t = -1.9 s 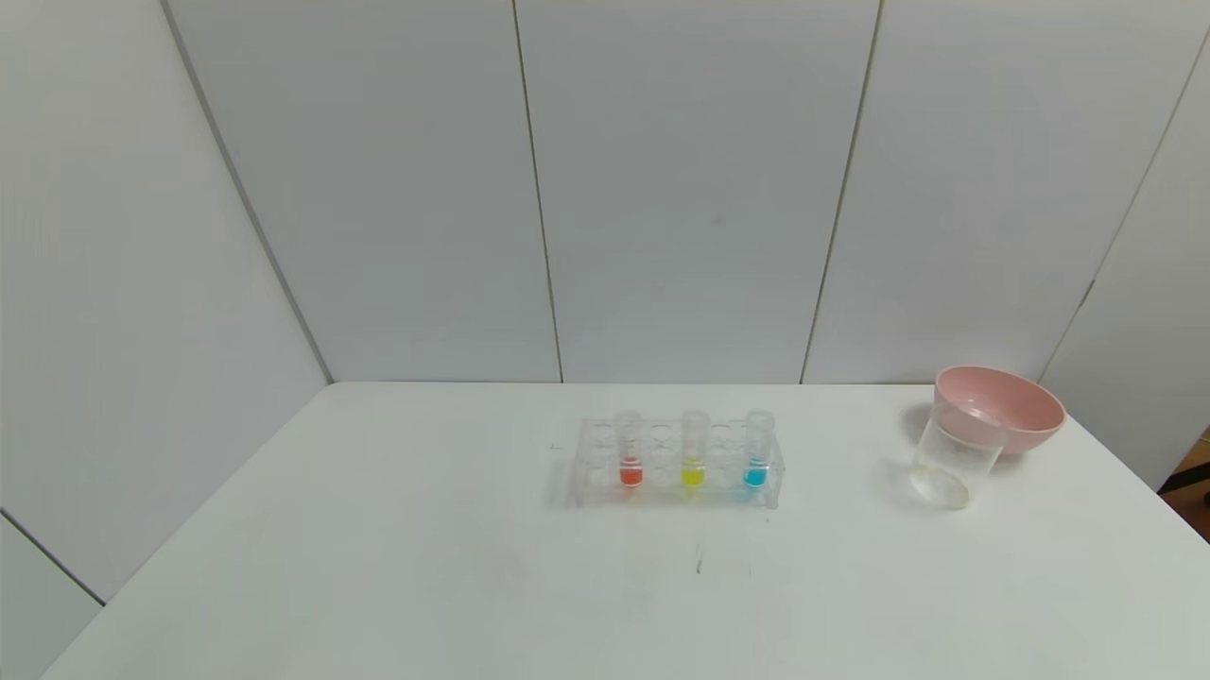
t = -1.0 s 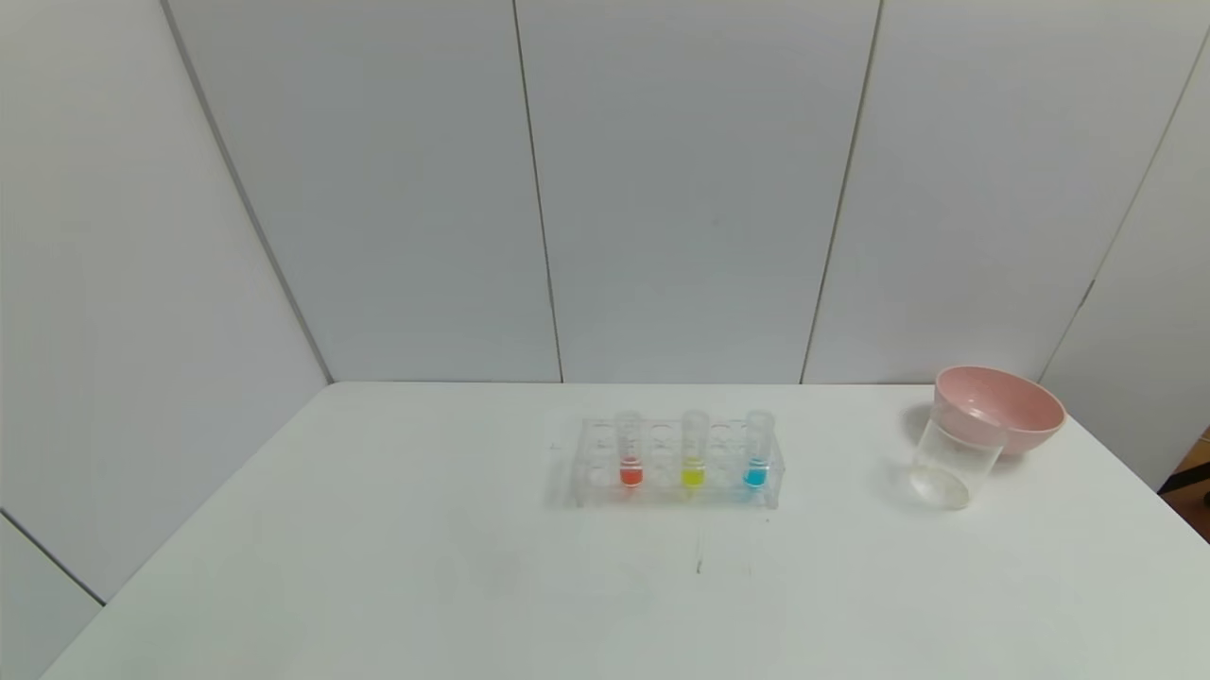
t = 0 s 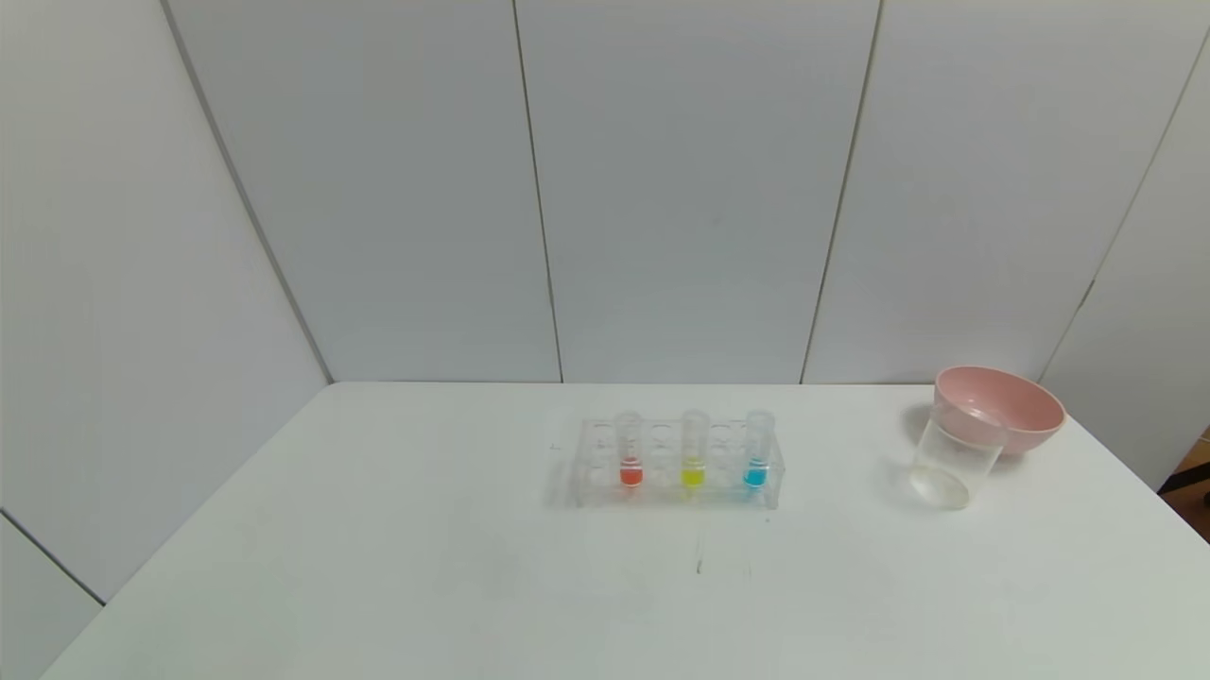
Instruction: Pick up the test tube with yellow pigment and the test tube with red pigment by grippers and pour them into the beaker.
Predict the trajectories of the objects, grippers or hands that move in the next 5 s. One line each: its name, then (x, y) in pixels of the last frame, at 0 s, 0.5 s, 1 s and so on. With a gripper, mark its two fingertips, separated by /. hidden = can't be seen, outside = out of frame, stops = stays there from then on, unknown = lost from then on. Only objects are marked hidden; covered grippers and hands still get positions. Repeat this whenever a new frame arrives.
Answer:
robot's right gripper: outside outside (1130, 390)/(1184, 357) (920, 381)/(1032, 350) (752, 450)/(889, 414) (658, 501)/(787, 468) (579, 527)/(698, 491) (586, 494)/(689, 479) (590, 469)/(682, 465) (599, 454)/(688, 453) (586, 452)/(674, 446)

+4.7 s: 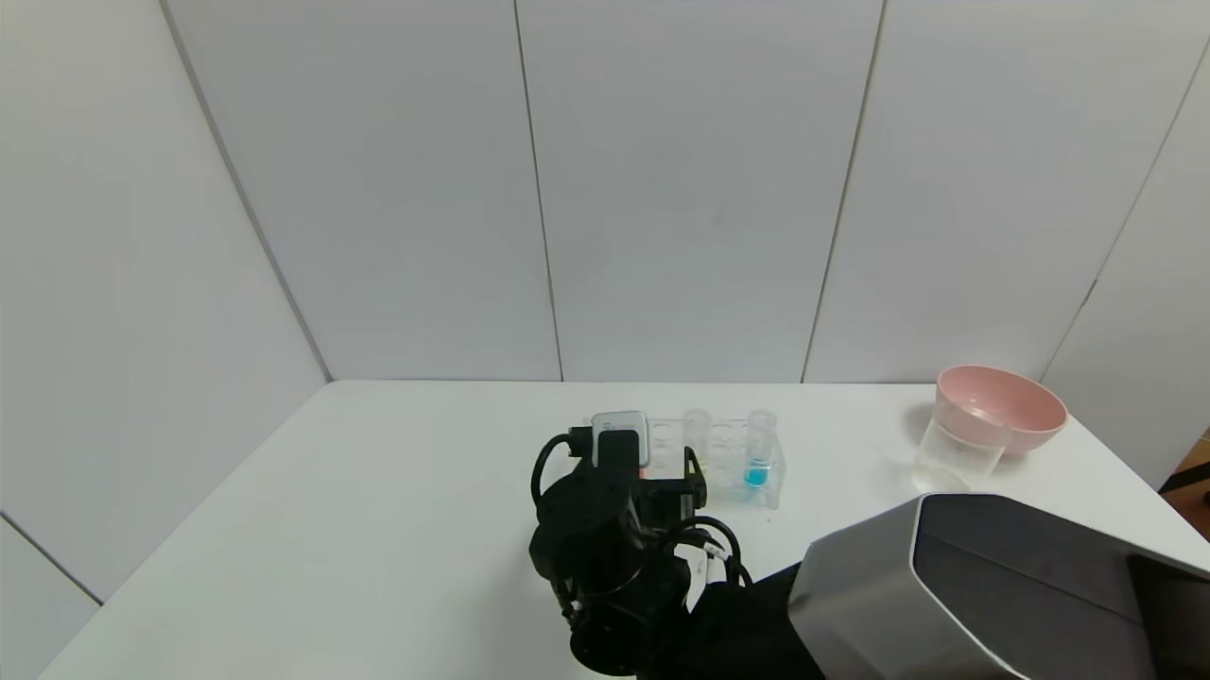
robot's right gripper: (600, 455)/(688, 453) (584, 448)/(671, 441) (578, 436)/(663, 427) (584, 427)/(665, 419) (587, 429)/(665, 422) (589, 429)/(666, 423) (610, 428)/(658, 425) (622, 429)/(647, 428) (620, 426)/(644, 425) (616, 402)/(642, 401) (616, 355)/(645, 353)

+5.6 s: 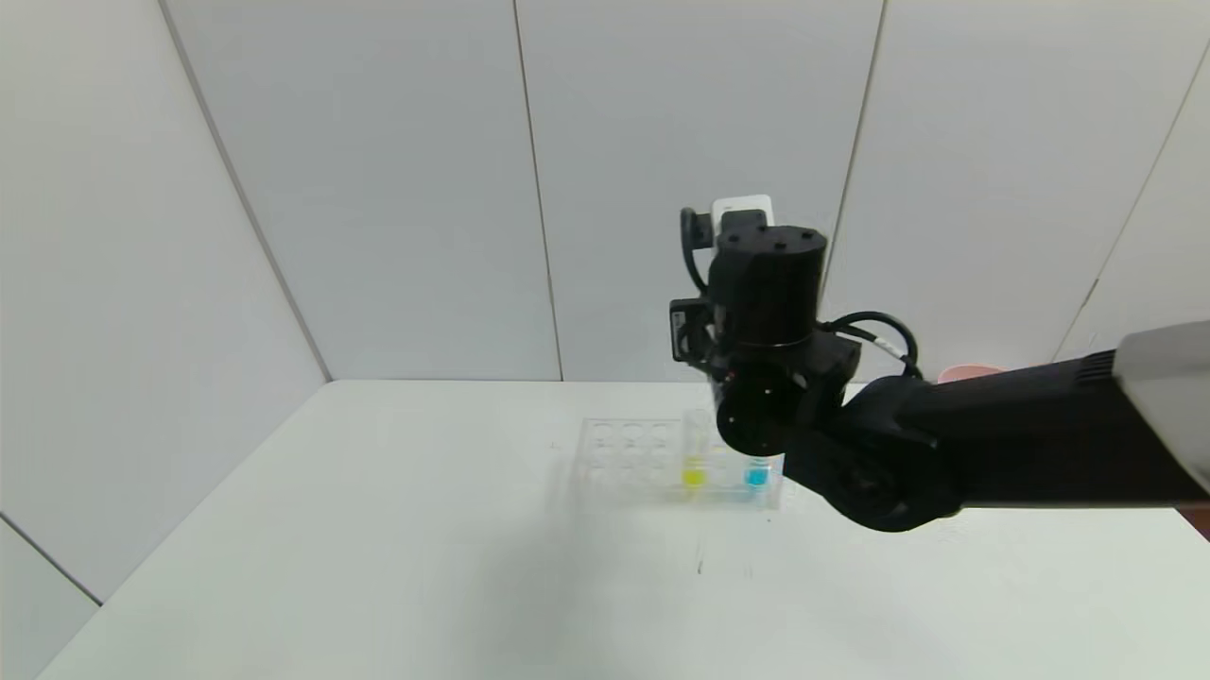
test tube with red pigment: hidden (870, 307) (930, 308) (945, 305) (950, 303) (951, 304) (951, 307) (956, 312) (989, 314) (1039, 320) (1080, 324)
robot's right gripper: (719, 295)/(751, 293) (851, 285)/(884, 284) (914, 287)/(949, 286) (921, 284)/(957, 283) (925, 281)/(962, 281) (925, 282)/(962, 282) (921, 286)/(957, 286) (924, 294)/(960, 294) (952, 294)/(989, 294) (1018, 303)/(1057, 303) (1047, 310)/(1082, 310)

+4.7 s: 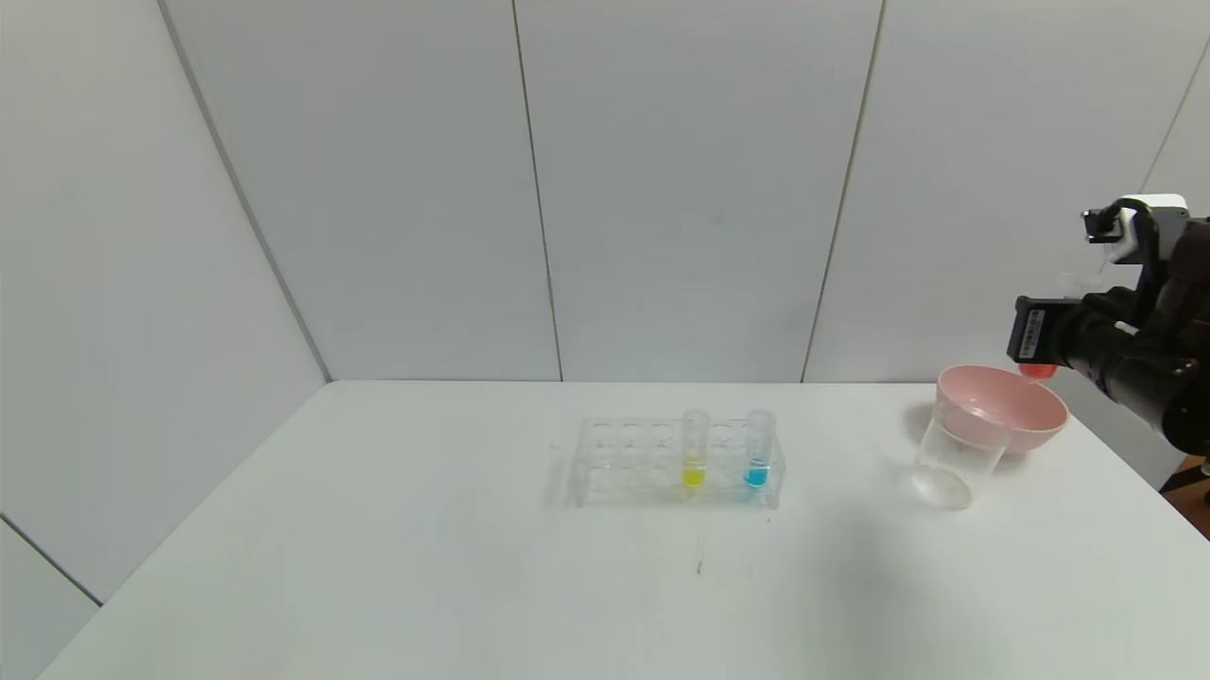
test tube with red pigment: (1061, 327) (1096, 321) (1100, 302) (1078, 306) (1071, 318) (1068, 329) (1066, 331) (1063, 331) (1063, 332) (1057, 338) (1048, 343)
robot's right gripper: (1029, 309)/(1066, 310) (1062, 305)/(1095, 302) (1070, 279)/(1101, 274) (1035, 294)/(1059, 279) (1032, 320)/(1052, 300) (1028, 333)/(1047, 313) (1027, 335)/(1045, 315) (1021, 337)/(1038, 315) (1025, 341)/(1041, 318) (1020, 350)/(1033, 325) (1013, 353)/(1025, 328)

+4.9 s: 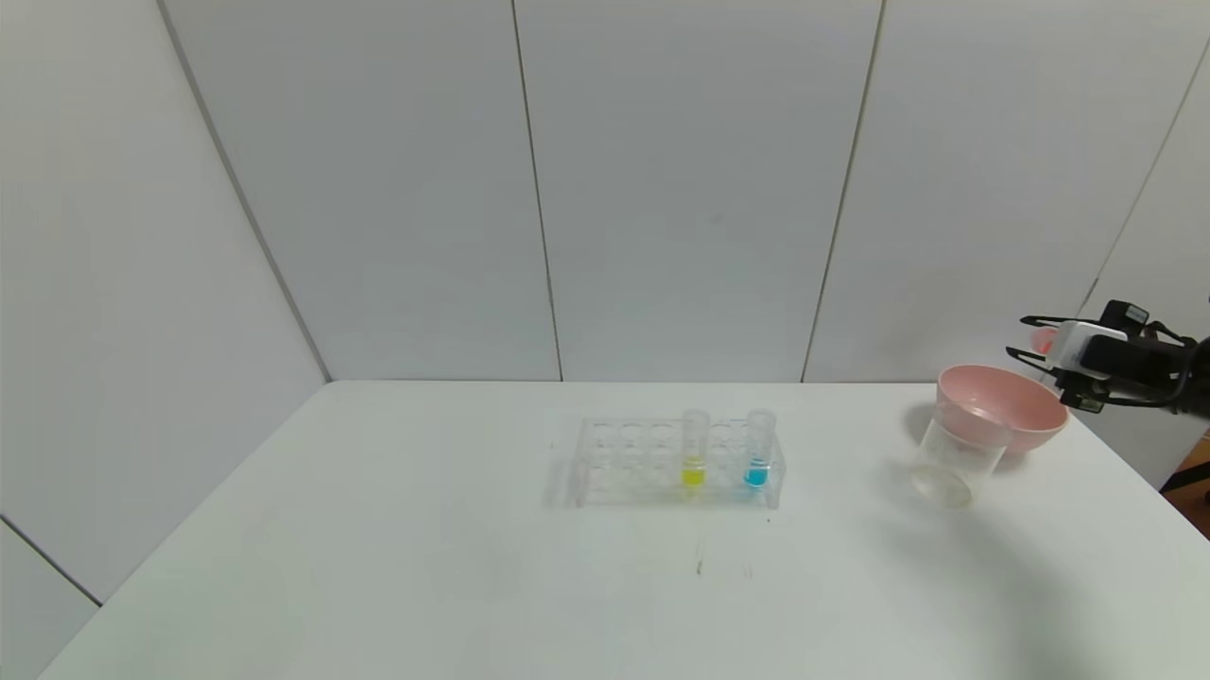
test tube with red pigment: (1049, 342) (1038, 347) (1034, 346) (1038, 347) (1040, 347) (1037, 345) (1031, 345) (1027, 348) (1023, 351) stops
robot's right gripper: (1016, 353)/(1028, 328) (999, 360)/(1010, 335) (994, 357)/(1005, 332) (998, 357)/(1008, 332) (1005, 357)/(1017, 332) (1003, 355)/(1014, 330) (998, 353)/(1008, 328) (1001, 358)/(1010, 333) (996, 360)/(1003, 335) stops

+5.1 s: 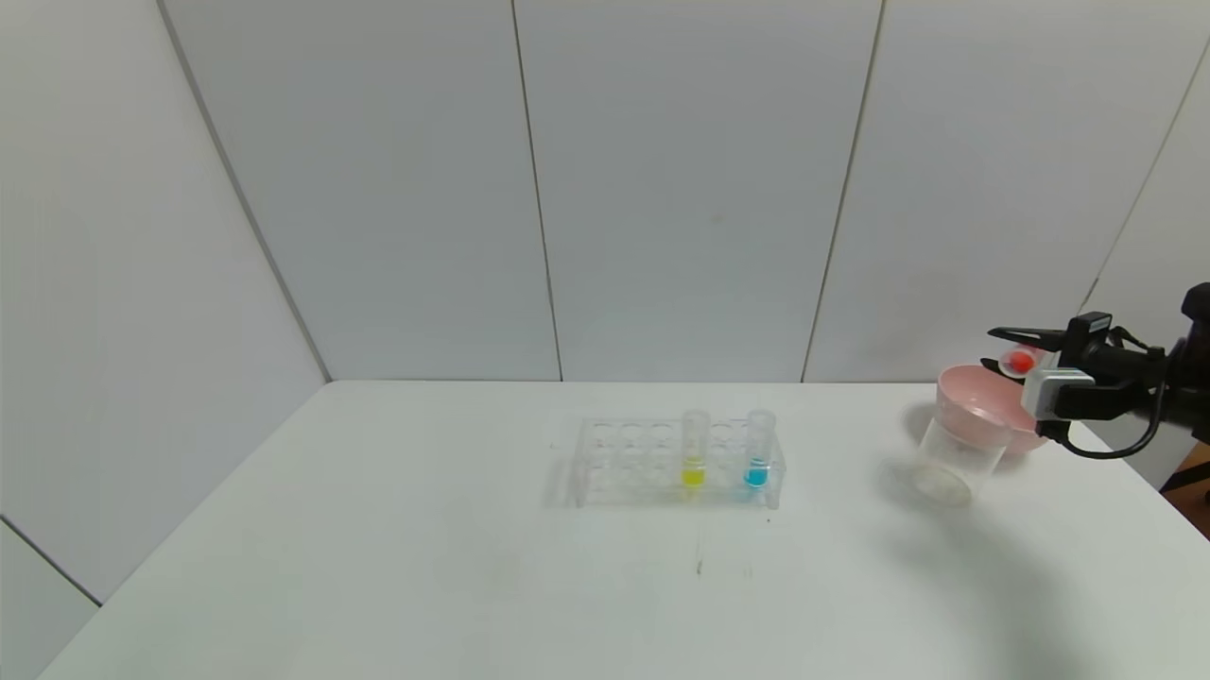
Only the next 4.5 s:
robot's right gripper: (990, 363)/(996, 338) (989, 363)/(993, 338) (978, 362)/(982, 337) (980, 363)/(984, 338) (979, 361)/(983, 337) (973, 358)/(976, 333) (970, 358)/(973, 334) (967, 358)/(969, 334) (973, 360)/(976, 335) (976, 361)/(978, 336)

